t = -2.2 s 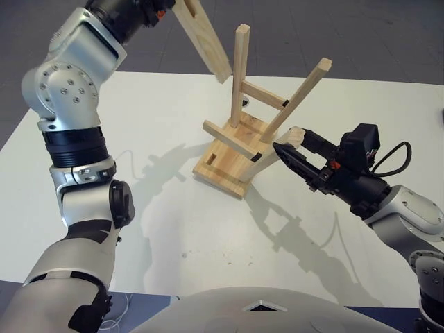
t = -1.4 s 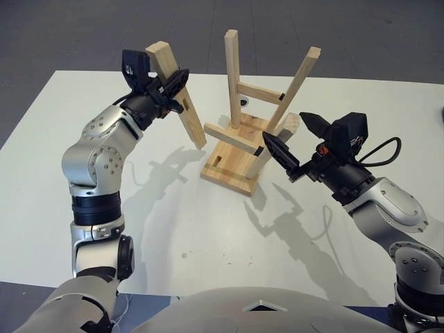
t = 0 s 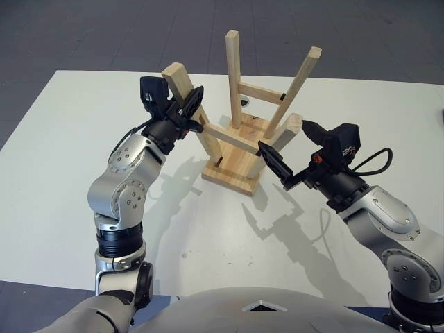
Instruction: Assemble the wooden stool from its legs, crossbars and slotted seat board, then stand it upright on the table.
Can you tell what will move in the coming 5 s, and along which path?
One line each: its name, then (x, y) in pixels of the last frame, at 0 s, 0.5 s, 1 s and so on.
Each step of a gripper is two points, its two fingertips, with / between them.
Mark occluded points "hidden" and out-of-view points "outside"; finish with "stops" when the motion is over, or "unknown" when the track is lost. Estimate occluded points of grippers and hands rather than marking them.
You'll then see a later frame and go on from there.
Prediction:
wooden stool leg: (195, 113) (191, 116) (188, 118) (188, 119) (191, 117) (193, 118) (194, 119) (194, 119) (197, 118) (200, 116) (197, 114)
left gripper: (176, 83)/(203, 87) (171, 85)/(197, 88) (165, 89)/(190, 90) (165, 89)/(190, 91) (171, 88)/(196, 91) (174, 89)/(199, 92) (175, 92)/(200, 95) (176, 92)/(201, 96) (181, 91)/(206, 96) (186, 88)/(211, 93) (181, 85)/(206, 90)
right gripper: (259, 142)/(301, 121) (258, 144)/(300, 123) (257, 146)/(299, 126) (255, 151)/(295, 130) (271, 137)/(297, 113) (273, 137)/(292, 118) stops

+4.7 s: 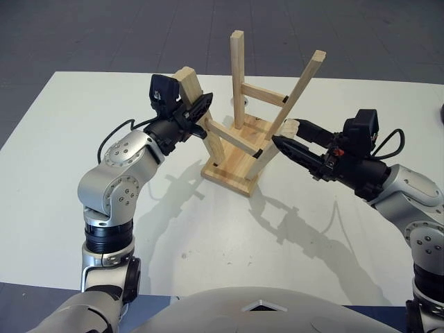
wooden stool leg: (201, 115) (194, 113) (195, 111) (196, 108) (199, 109) (202, 111) (205, 112) (209, 113) (211, 112) (214, 109) (218, 104)
partly assembled wooden stool: (256, 128) (256, 128) (256, 128) (256, 128) (256, 128) (257, 128) (259, 129) (262, 129) (264, 128) (267, 126) (269, 126)
left gripper: (188, 87)/(212, 93) (177, 84)/(202, 88) (181, 82)/(206, 88) (185, 81)/(209, 87) (190, 82)/(214, 89) (195, 83)/(219, 92) (199, 86)/(222, 95) (205, 87)/(227, 95) (206, 86)/(229, 94) (206, 81)/(230, 88) (208, 74)/(233, 81)
right gripper: (272, 137)/(290, 120) (272, 136)/(290, 120) (272, 136)/(290, 120) (272, 136)/(290, 120) (272, 136)/(290, 120) (273, 135)/(291, 119) (275, 131)/(295, 116) (278, 129)/(298, 115) (280, 125)/(302, 112) (282, 122)/(304, 109) (283, 122)/(305, 111)

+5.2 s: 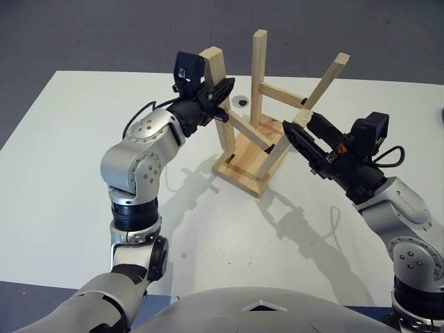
wooden stool leg: (220, 102) (221, 105) (220, 112) (221, 112) (220, 113) (218, 117) (217, 119) (221, 112) stops
left gripper: (210, 71)/(234, 78) (211, 75)/(235, 82) (211, 83)/(234, 89) (210, 83)/(234, 89) (209, 85)/(233, 91) (207, 91)/(231, 97) (207, 91)/(233, 96) (212, 62)/(248, 65) (219, 52)/(253, 57) (219, 65)/(246, 72) (217, 70)/(240, 77)
right gripper: (283, 122)/(306, 111) (285, 123)/(309, 113) (287, 123)/(311, 114) (287, 123)/(311, 114) (288, 123)/(312, 113) (289, 125)/(313, 115) (289, 125)/(315, 115) (290, 121)/(318, 109) (294, 118)/(322, 106) (298, 116)/(324, 108) (293, 116)/(320, 109)

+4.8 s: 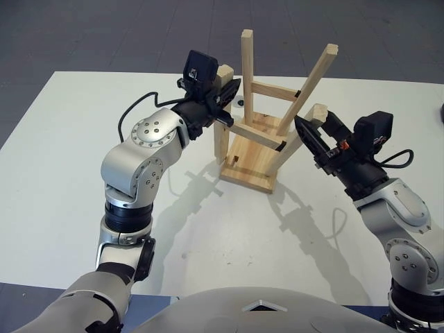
partly assembled wooden stool: (271, 123) (270, 122) (268, 121) (268, 121) (268, 121) (267, 121) (267, 121) (264, 122) (272, 128) (276, 130) (277, 131)
left gripper: (217, 71)/(241, 79) (216, 68)/(239, 74) (215, 65)/(238, 71) (218, 68)/(241, 75) (219, 71)/(241, 80) (216, 75)/(238, 83) (214, 78)/(236, 85) (212, 80)/(234, 86) (216, 80)/(238, 86) (220, 78)/(243, 85) (221, 78)/(243, 85)
right gripper: (295, 116)/(321, 109) (291, 116)/(318, 109) (289, 116)/(315, 108) (289, 116)/(316, 108) (289, 115)/(316, 108) (289, 114)/(315, 109) (288, 113)/(315, 109) (282, 115)/(311, 111) (261, 127)/(293, 114) (280, 142)/(312, 121) (291, 143)/(318, 130)

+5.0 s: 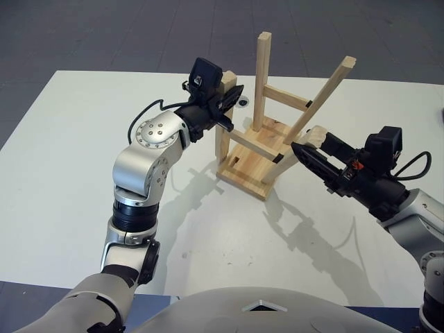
wooden stool leg: (224, 117) (211, 101) (205, 109) (210, 112) (216, 113) (222, 108) (228, 102) (229, 101) (228, 112) (229, 114) (231, 114)
left gripper: (221, 78)/(243, 85) (204, 58)/(228, 65) (190, 67)/(214, 70) (199, 72)/(223, 77) (208, 75)/(231, 80) (216, 68)/(239, 73) (224, 60)/(247, 65) (225, 59)/(248, 65) (218, 69)/(241, 73) (219, 71)/(242, 75) (222, 72)/(246, 76)
right gripper: (291, 143)/(318, 130) (282, 139)/(307, 128) (283, 135)/(309, 126) (281, 133)/(308, 125) (281, 132)/(306, 123) (283, 130)/(309, 123) (285, 129)/(311, 122) (286, 128)/(313, 122) (292, 126)/(321, 121) (294, 125)/(323, 121) (290, 126)/(318, 120)

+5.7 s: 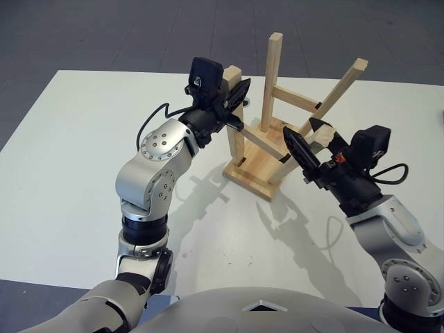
wooden stool leg: (234, 115) (238, 116) (239, 115) (234, 116) (231, 116) (232, 117) (232, 118) (230, 119) (230, 122) (238, 126) (246, 130)
partly assembled wooden stool: (286, 131) (289, 133) (291, 133) (289, 133) (289, 133) (289, 133) (288, 133) (287, 133) (288, 134) (297, 140) (305, 146)
left gripper: (228, 74)/(250, 78) (232, 74)/(255, 79) (233, 74)/(256, 79) (224, 74)/(248, 79) (220, 75)/(243, 79) (221, 77)/(244, 81) (220, 79)/(244, 84) (218, 82)/(241, 87) (218, 86)/(241, 91) (229, 90)/(252, 96) (239, 95)/(262, 102)
right gripper: (284, 127)/(309, 118) (299, 161)/(334, 130) (309, 150)/(331, 130) (301, 147)/(324, 129) (297, 145)/(320, 128) (298, 144)/(321, 128) (298, 142)/(322, 127) (297, 141)/(321, 126) (295, 140)/(319, 125) (290, 140)/(318, 124) (284, 140)/(316, 122)

